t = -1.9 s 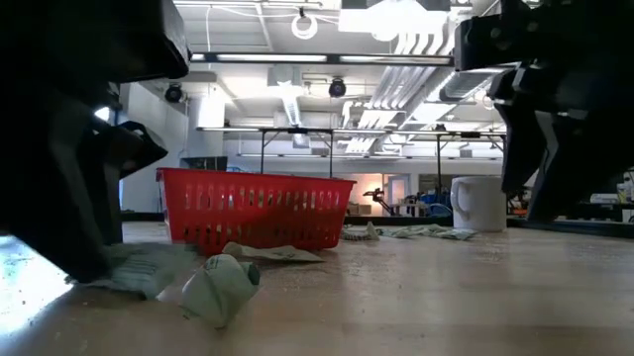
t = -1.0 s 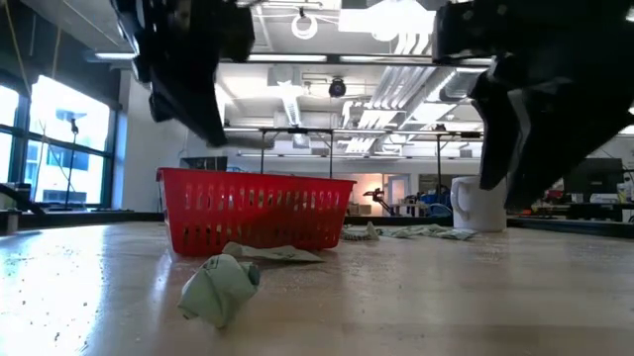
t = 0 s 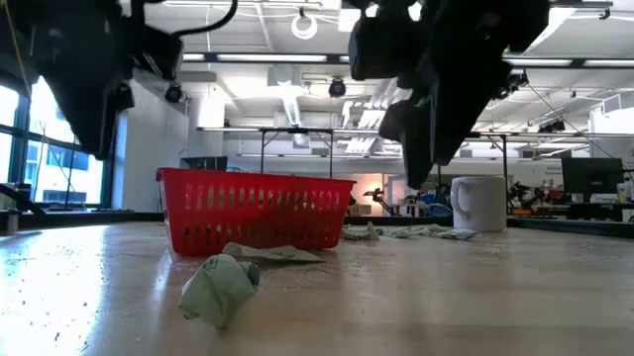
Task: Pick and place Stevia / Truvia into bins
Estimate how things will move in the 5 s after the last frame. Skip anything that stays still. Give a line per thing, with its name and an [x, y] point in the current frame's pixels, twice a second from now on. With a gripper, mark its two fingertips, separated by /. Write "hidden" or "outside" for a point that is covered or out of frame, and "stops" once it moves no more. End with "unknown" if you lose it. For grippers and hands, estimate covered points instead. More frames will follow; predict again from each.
red plastic basket: [255, 211] [255, 211] [219, 211] [217, 211] [232, 211] stops
green sweetener packet: [271, 253] [271, 253] [271, 253] [271, 253] [271, 253] [271, 253] [268, 254] [327, 228] hidden hidden hidden
robot's left gripper: [103, 159]/[95, 152] [66, 184]/[64, 182] [84, 177]/[84, 173] [137, 203]/[138, 202] [129, 160]/[130, 158] [63, 91]/[61, 43] [28, 89]/[34, 25] [47, 107]/[41, 57] [58, 133]/[58, 59] [101, 181]/[111, 133] [226, 138]/[178, 95]
robot's right gripper: [433, 166]/[412, 187] [367, 192]/[366, 195] [300, 180]/[300, 181] [374, 175]/[373, 176] [435, 171]/[433, 172] [355, 160]/[318, 172] [297, 253]/[267, 238] [331, 266]/[330, 266] [266, 140]/[267, 142] [302, 143]/[300, 155] [567, 202]/[499, 204]

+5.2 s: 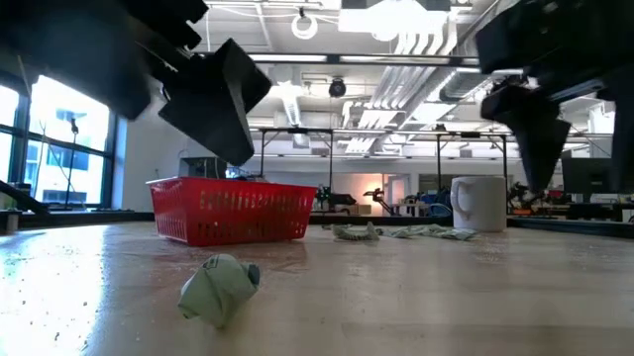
crumpled green sweetener packet: [219, 289] [293, 262] [336, 219] [273, 135] hidden hidden hidden hidden hidden hidden hidden
green sweetener packet: [356, 233] [356, 233] [356, 233] [356, 233] [356, 233] [356, 233] [360, 233] [362, 233] [355, 234] [339, 235] [323, 236]
robot's left gripper: [234, 155]/[129, 101] [248, 277]/[151, 305] [323, 211]/[321, 211] [230, 155]/[230, 155] [214, 135]/[223, 120] [185, 114]/[189, 110] [180, 144]/[183, 148] [172, 140]/[179, 142] [184, 138]/[190, 140] [195, 139]/[199, 138] [208, 139]/[213, 136]
robot's right gripper: [617, 192]/[538, 194] [598, 188]/[537, 183] [614, 196]/[557, 186] [558, 192]/[524, 177] [384, 188]/[367, 183] [361, 253]/[353, 248] [329, 148]/[328, 149] [358, 208]/[354, 209] [364, 235]/[364, 235] [283, 106]/[283, 106] [279, 116]/[282, 129]

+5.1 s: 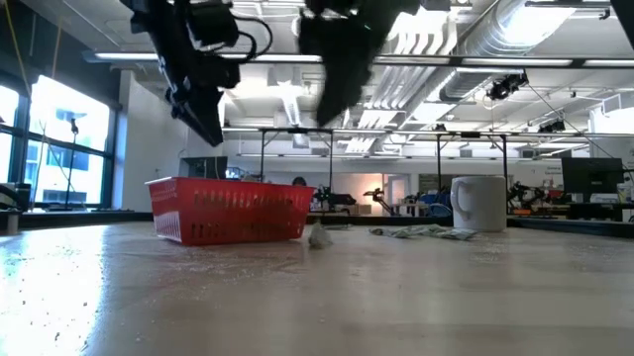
green sweetener packet: [320, 236] [320, 236] [323, 236] [300, 192] [261, 127] hidden hidden hidden hidden hidden hidden
green sweetener packet: hidden hidden hidden hidden hidden hidden hidden hidden hidden [261, 134] [252, 171]
robot's left gripper: [216, 145]/[221, 141] [194, 165]/[200, 162] [199, 164]/[202, 163] [200, 164]/[200, 163] [202, 162]/[202, 163] [260, 160]/[266, 162] [269, 205]/[281, 207] [283, 221]/[288, 223] [277, 193]/[277, 193] [296, 100]/[296, 100] [251, 172]/[251, 171]
robot's right gripper: [309, 120]/[311, 131] [323, 177]/[344, 189] [297, 246]/[339, 253] [312, 207]/[315, 208] [236, 142]/[240, 145] [335, 113]/[351, 108] [388, 115]/[393, 105] [387, 125]/[401, 118] [381, 115]/[397, 116] [427, 81]/[449, 115] [423, 99]/[453, 137]

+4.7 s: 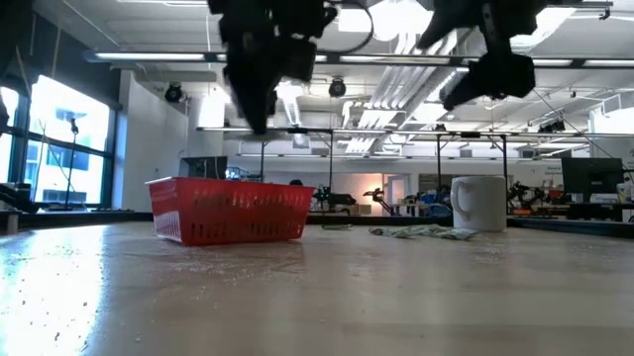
green sweetener packet: [261, 134] [252, 171] hidden hidden hidden hidden hidden hidden hidden hidden hidden
green sweetener packet: [337, 226] [337, 226] [337, 226] [335, 220] [332, 202] [302, 183] [260, 170] hidden hidden hidden hidden
green sweetener packet: [386, 231] [386, 231] [386, 231] [386, 231] [386, 231] [386, 231] [386, 231] [386, 231] [385, 231] [359, 209] [270, 130]
robot's left gripper: [262, 135]/[262, 135] [239, 185]/[241, 182] [240, 150]/[243, 140] [210, 161]/[216, 154] [210, 161]/[216, 157] [211, 148]/[213, 137] [158, 87]/[164, 73] [169, 121]/[172, 109] [197, 109]/[199, 98] [197, 109]/[199, 98] [155, 122]/[160, 113]
robot's right gripper: [419, 49]/[442, 104] [378, 61]/[407, 108] [363, 165]/[380, 175] [335, 215]/[347, 215] [341, 233]/[346, 233] [305, 145]/[305, 146] [270, 165]/[275, 170] [386, 217]/[384, 212] [354, 225]/[389, 232] [381, 242]/[382, 242] [265, 147]/[268, 154]

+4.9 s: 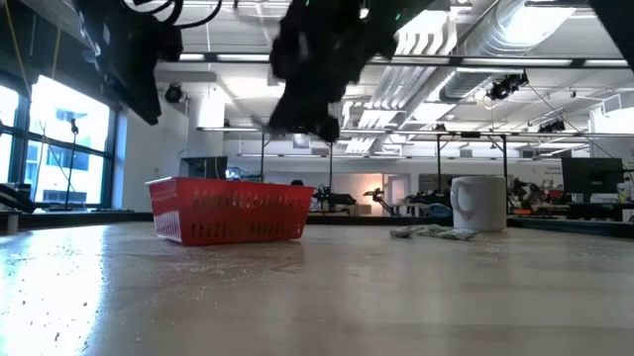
green sweetener packet: [406, 231] [406, 231] [406, 231] [367, 199] [300, 159] hidden hidden hidden hidden hidden hidden
green sweetener packet: [453, 234] [453, 234] [453, 234] [453, 234] [453, 234] [453, 234] [453, 234] [410, 214] [297, 163] hidden hidden
robot's left gripper: [157, 124]/[161, 116] [154, 122]/[160, 110] [169, 121]/[175, 110] [169, 123]/[175, 113] [184, 107]/[189, 92] [182, 98]/[181, 81] [184, 100]/[185, 84] [186, 102]/[187, 87] [187, 101]/[188, 87] stops
robot's right gripper: [268, 121]/[268, 124] [313, 160]/[321, 163] [372, 222]/[407, 223] [395, 245]/[397, 245] [263, 115]/[264, 117] [255, 120]/[267, 140] [451, 216]/[470, 213] [443, 250]/[457, 249] [282, 117]/[283, 119] [320, 158]/[328, 158] [406, 222]/[421, 217]

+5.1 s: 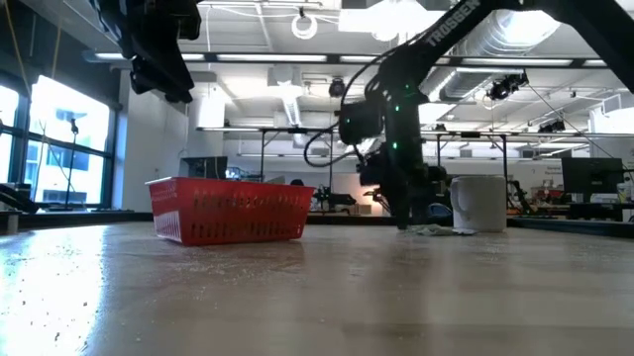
green sweetener packet: [421, 228] [359, 192] [275, 175] [262, 176] [263, 177] [263, 177] [262, 177] stops
green sweetener packet: [433, 230] [386, 222] [342, 232] [334, 234] [334, 234] [334, 234] hidden hidden hidden hidden hidden
robot's left gripper: [190, 101]/[192, 87] [193, 102]/[195, 90] [193, 102]/[195, 89] [193, 101]/[196, 88] [245, 108]/[251, 94] [313, 165]/[322, 159] [330, 228]/[339, 227] [339, 215]/[339, 215] [256, 141]/[257, 140] [203, 169]/[211, 164] [202, 60]/[208, 49]
robot's right gripper: [406, 228]/[421, 223] [382, 222]/[383, 223] [261, 135]/[262, 138] [326, 158]/[329, 164] [445, 173]/[448, 178] [465, 134]/[476, 140] [477, 134]/[487, 139] [481, 136]/[491, 139] [480, 138]/[487, 143] [456, 189]/[434, 184] [442, 238]/[422, 230]

